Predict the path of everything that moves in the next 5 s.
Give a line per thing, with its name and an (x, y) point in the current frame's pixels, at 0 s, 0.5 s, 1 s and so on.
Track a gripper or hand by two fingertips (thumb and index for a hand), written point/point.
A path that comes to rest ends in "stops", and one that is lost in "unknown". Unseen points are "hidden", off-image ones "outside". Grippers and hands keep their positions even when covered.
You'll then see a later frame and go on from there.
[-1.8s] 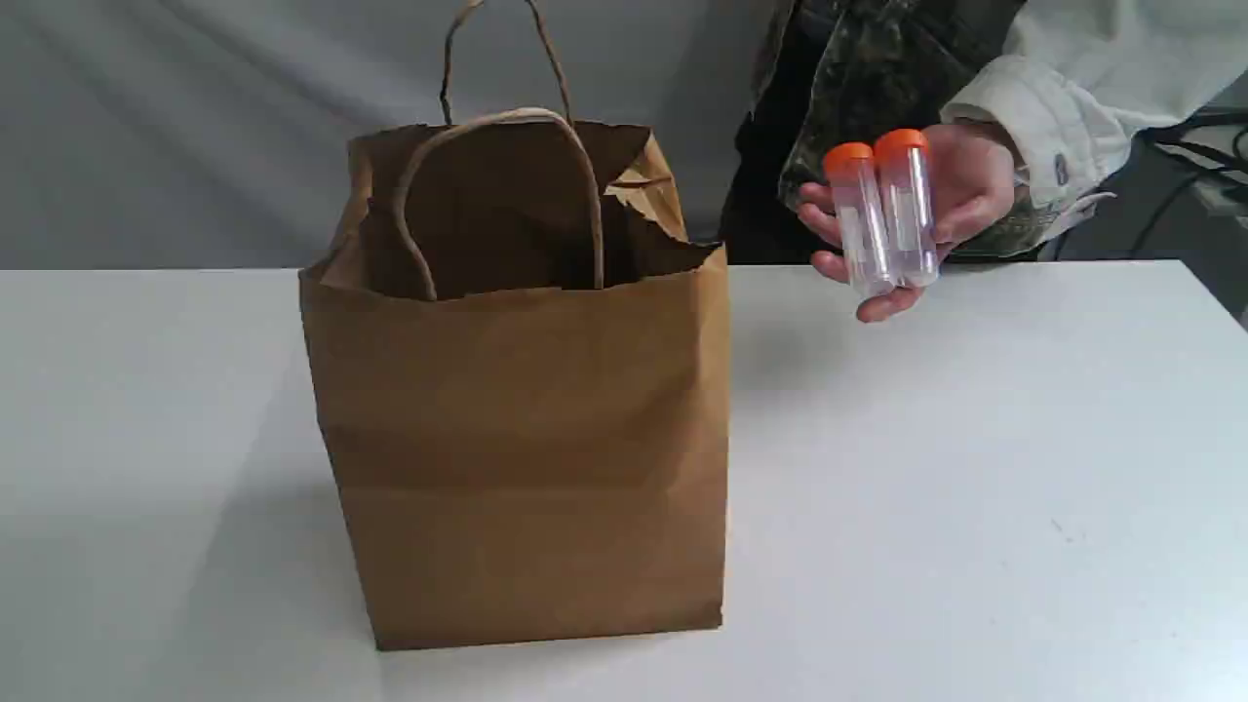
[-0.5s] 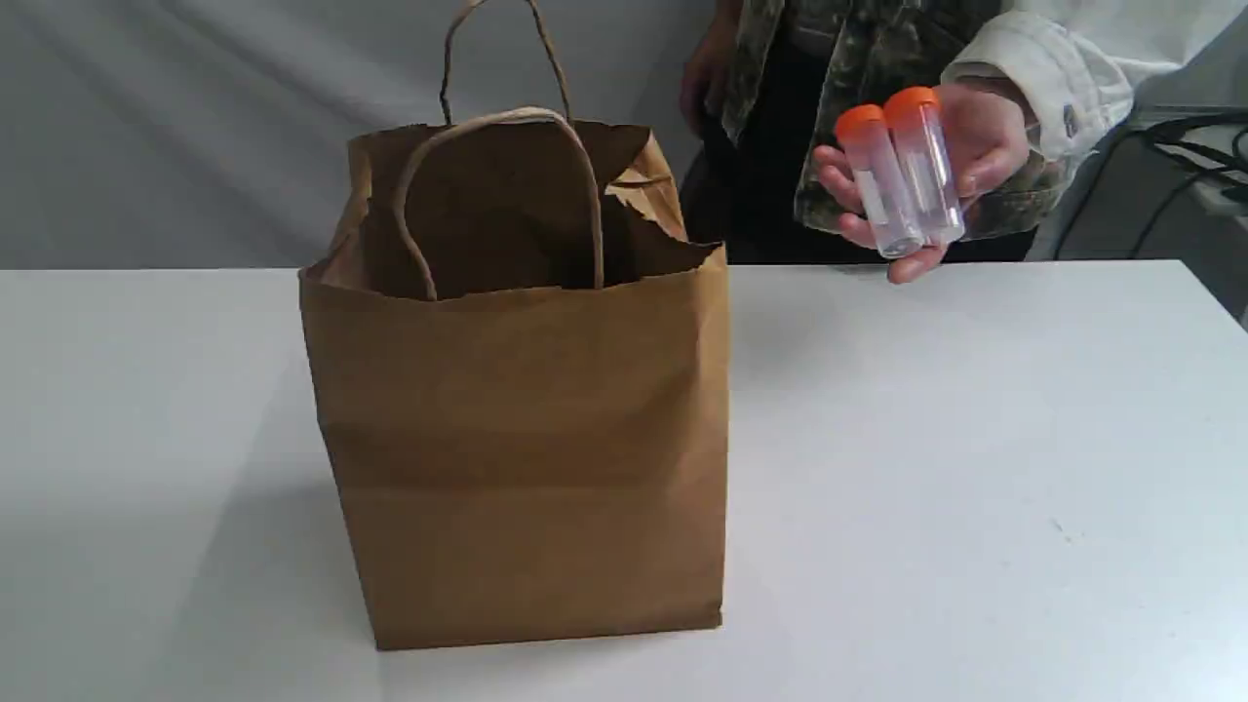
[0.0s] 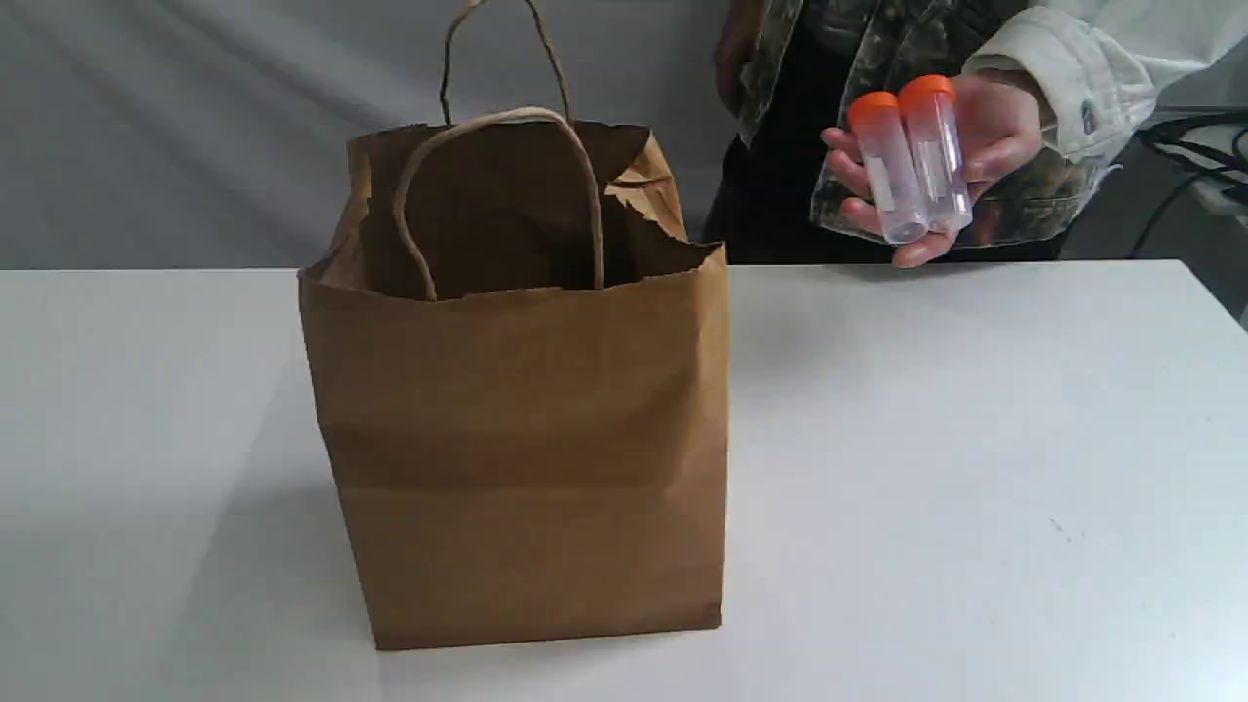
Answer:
clear tube with orange cap: (889, 168) (871, 184) (852, 183) (867, 177) (876, 183) (880, 191) (883, 187) (889, 182) (889, 186) (889, 191) (909, 201)
clear tube with orange cap: (938, 154) (920, 170) (901, 170) (917, 165) (926, 171) (931, 177) (934, 175) (939, 170) (940, 174) (938, 179) (955, 187)
hand on the right: (967, 174)/(897, 261) (944, 190)/(879, 276) (924, 188)/(857, 276) (942, 181)/(872, 270) (952, 189)/(881, 277) (956, 198)/(886, 285) (959, 195)/(890, 282) (965, 191)/(895, 277) (964, 194)/(893, 278) (959, 199)/(893, 283) (983, 207)/(915, 293)

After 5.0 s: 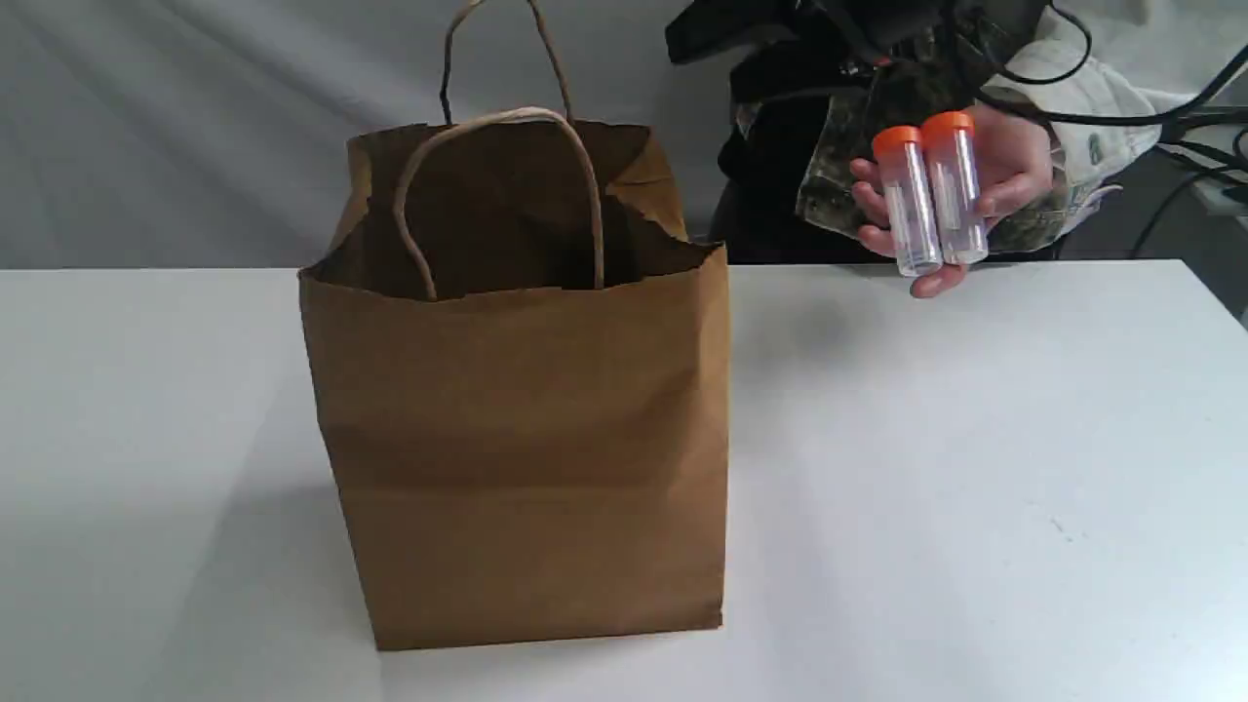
brown paper bag: (521, 390) (525, 390) (528, 390) (532, 390) (534, 386) (556, 450) (562, 458) (546, 451) (536, 446) (497, 442) (443, 424)
left gripper: outside outside outside outside outside (283, 261)/(150, 215) (509, 172)/(371, 117) (632, 348)/(605, 231) (649, 388)/(637, 257) (572, 269)/(536, 186) (553, 100)/(526, 74)
right gripper: (671, 45)/(733, 86) (657, 92)/(705, 125) (644, 140)/(676, 165) (630, 187)/(647, 205) (645, 172)/(661, 189) (608, 234)/(630, 253) (612, 248)/(636, 269) (611, 238)/(633, 259) (612, 236)/(634, 256) (610, 230)/(632, 252) (620, 242)/(642, 273)

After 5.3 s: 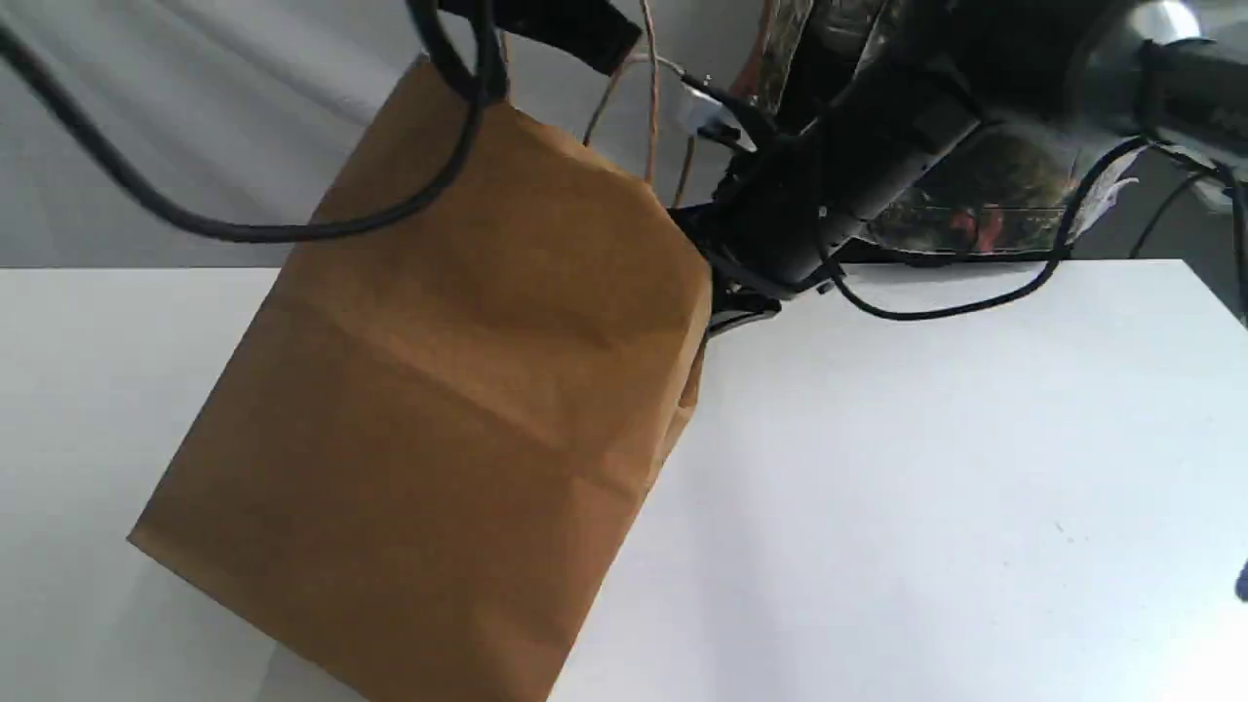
brown paper bag: (441, 398) (475, 395) (480, 394) (481, 392) (493, 383) (509, 349) (532, 329) (552, 374) stops
clear tube with orange cap: hidden (741, 23) (640, 122) hidden hidden hidden hidden hidden hidden hidden hidden
left gripper: (628, 45)/(599, 25) (662, 50)/(633, 29) (669, 52)/(640, 31) (678, 48)/(649, 27) (633, 69)/(603, 37) (482, 227)/(455, 138) (432, 319)/(419, 205) (437, 305)/(435, 206) (401, 254)/(423, 174) (221, 59)/(201, 32) outside
right gripper: (643, 277)/(665, 318) (682, 298)/(699, 336) (690, 302)/(706, 339) (690, 302)/(706, 339) (690, 257)/(705, 293) (674, 190)/(690, 217) (655, 174)/(671, 192) (645, 186)/(668, 203) (638, 172)/(683, 203) outside outside
hand on the right: outside (762, 86)/(694, 148) (675, 111)/(619, 148) (616, 104)/(588, 123) (885, 90)/(854, 85) (1009, 198)/(1029, 218) (913, 117)/(926, 136) outside outside (872, 138)/(885, 146) (862, 170)/(874, 179)
hand on the left: outside outside outside outside outside (633, 123)/(611, 141) (589, 95)/(569, 114) (600, 134)/(578, 156) (572, 136)/(551, 156) (528, 123)/(506, 145) (550, 122)/(528, 144)

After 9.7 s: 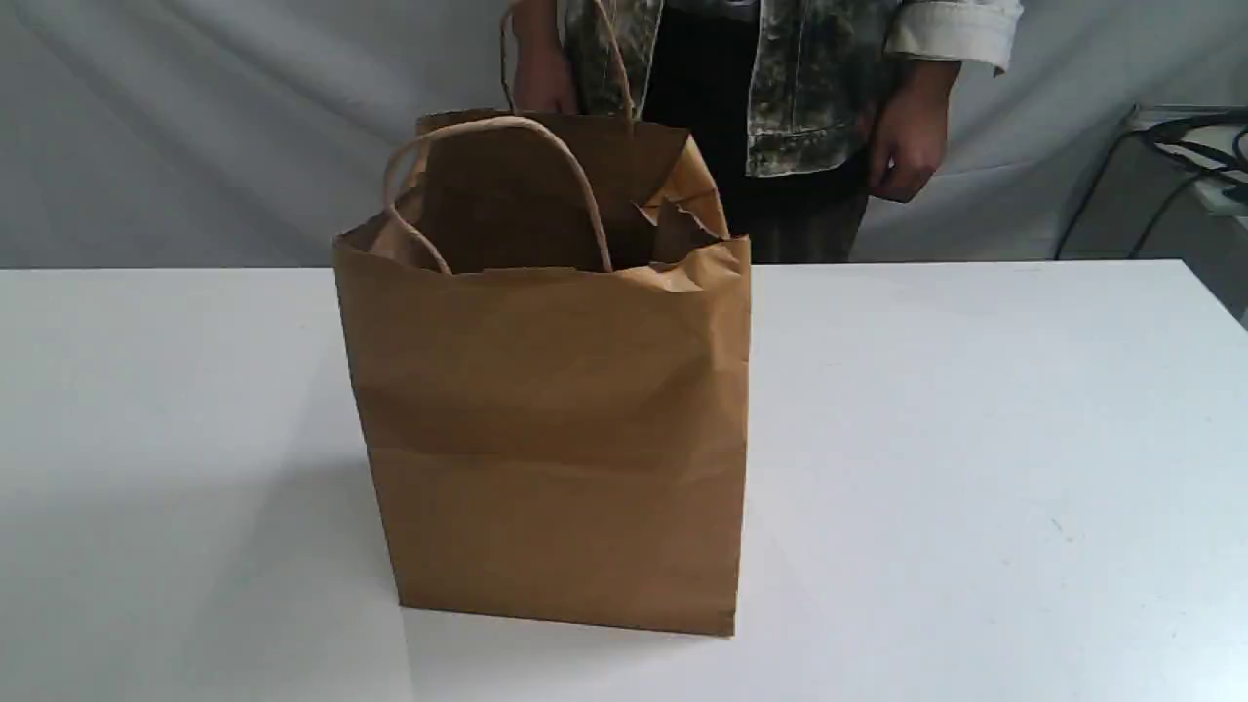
hand on the right: (874, 183)/(889, 199) (878, 182)/(889, 196) (877, 184)/(888, 197) (876, 184)/(887, 199) (873, 186)/(884, 201) (869, 190)/(879, 205) (864, 191)/(874, 207) (857, 188)/(867, 203) (847, 182)/(857, 197) stops
hand on the left: (573, 125)/(552, 146) (576, 125)/(555, 146) (574, 125)/(552, 146) (571, 125)/(550, 146) (568, 124)/(546, 146) (562, 123)/(541, 145) (560, 122)/(538, 143) (557, 121)/(536, 142) (548, 123)/(526, 145) stops

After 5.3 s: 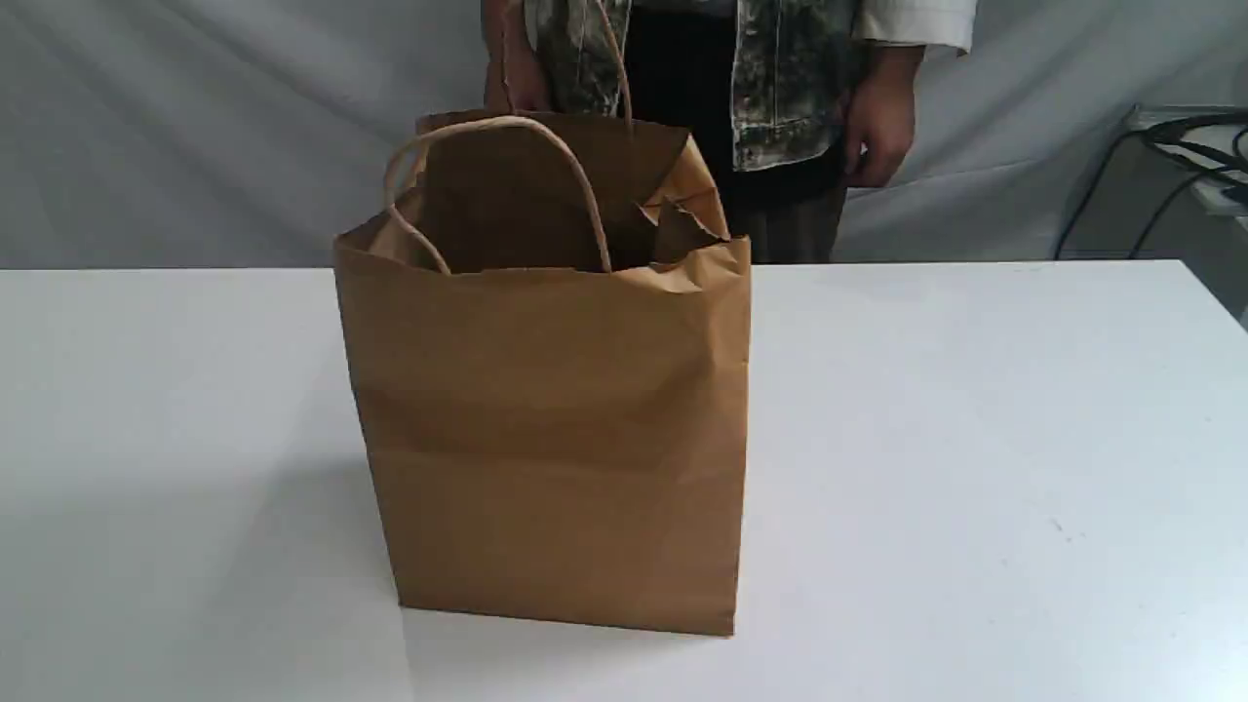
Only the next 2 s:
hand on the left: (546, 123)/(525, 144) (556, 121)/(534, 142) (516, 131)/(491, 154) (476, 140)/(448, 166) (445, 148)/(413, 175)

